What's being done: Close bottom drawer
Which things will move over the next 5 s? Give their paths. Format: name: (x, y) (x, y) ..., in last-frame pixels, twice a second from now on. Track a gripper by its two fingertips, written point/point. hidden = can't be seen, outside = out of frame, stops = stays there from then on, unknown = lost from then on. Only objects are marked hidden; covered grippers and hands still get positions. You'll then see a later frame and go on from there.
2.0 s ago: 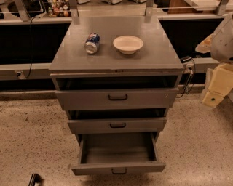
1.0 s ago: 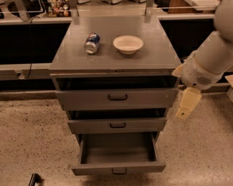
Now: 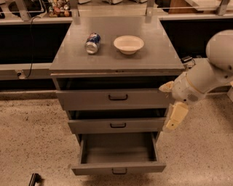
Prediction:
white gripper with yellow fingers: (159, 89)/(165, 131) (156, 97)/(158, 140) (156, 99)/(153, 141) (149, 110)/(145, 148) (146, 113)/(141, 149) (142, 126)/(137, 162) (141, 128)/(137, 163) (140, 139)/(142, 174) (138, 141)/(139, 175) (134, 143)/(134, 177) (133, 147)/(133, 181)

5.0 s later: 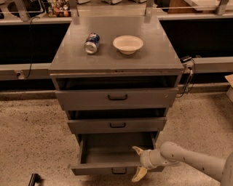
grey drawer with black handle: (119, 155) (119, 155) (119, 155) (119, 155) (119, 155) (119, 155) (119, 155) (118, 152) (118, 148) (118, 145) (118, 142)
white gripper with yellow fingers: (133, 147)/(133, 181) (134, 157)/(134, 180) (136, 167)/(136, 179) (137, 174)/(137, 178) (137, 175)/(137, 178) (137, 175)/(137, 177) (135, 173)/(136, 175) (136, 168)/(137, 169) (137, 163)/(137, 165) (137, 157)/(137, 159) (137, 151)/(137, 152)

